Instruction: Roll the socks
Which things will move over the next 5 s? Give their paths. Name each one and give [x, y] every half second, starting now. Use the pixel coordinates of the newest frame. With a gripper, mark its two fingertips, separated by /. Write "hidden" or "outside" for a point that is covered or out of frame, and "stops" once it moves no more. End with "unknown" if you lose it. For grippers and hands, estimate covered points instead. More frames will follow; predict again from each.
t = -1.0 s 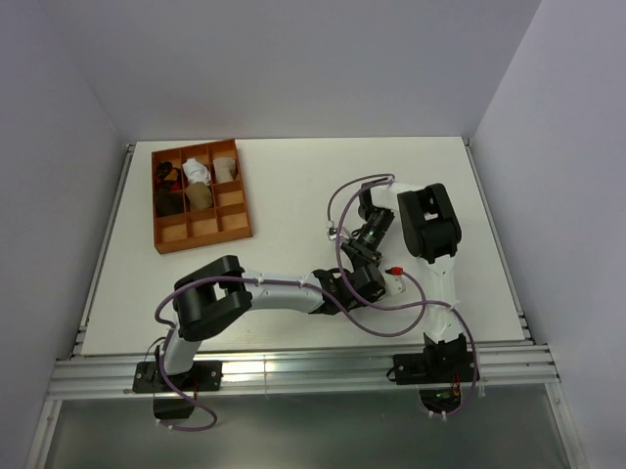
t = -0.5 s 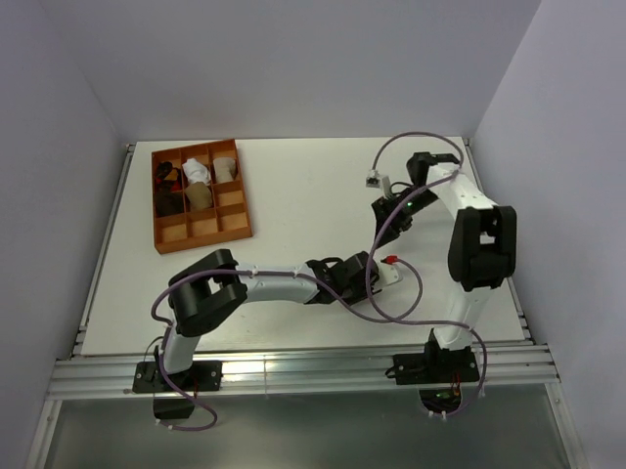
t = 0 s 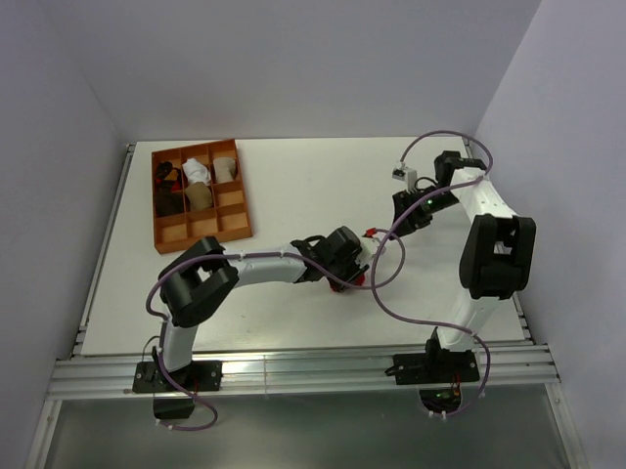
red rolled sock: [347, 280] [305, 242] [264, 203] [222, 165] hidden hidden hidden hidden hidden hidden [244, 193]
robot's left gripper: [347, 278]/[351, 285] [323, 254]/[329, 259] [277, 200]/[285, 202] [220, 171]/[227, 169] [216, 191]/[222, 189] [221, 194]/[228, 192] [233, 194]/[240, 193] [242, 195]/[249, 193] [242, 196]/[250, 194] [240, 197]/[253, 194] [236, 188]/[253, 184]
robot's right gripper: [390, 238]/[397, 234] [393, 232]/[402, 227] [394, 228]/[402, 222] [392, 223]/[400, 217] [389, 224]/[397, 219] [388, 229]/[396, 224] [388, 230]/[396, 225] [387, 231]/[396, 225] [387, 231]/[395, 226] [386, 231]/[395, 226] [388, 224]/[398, 218]

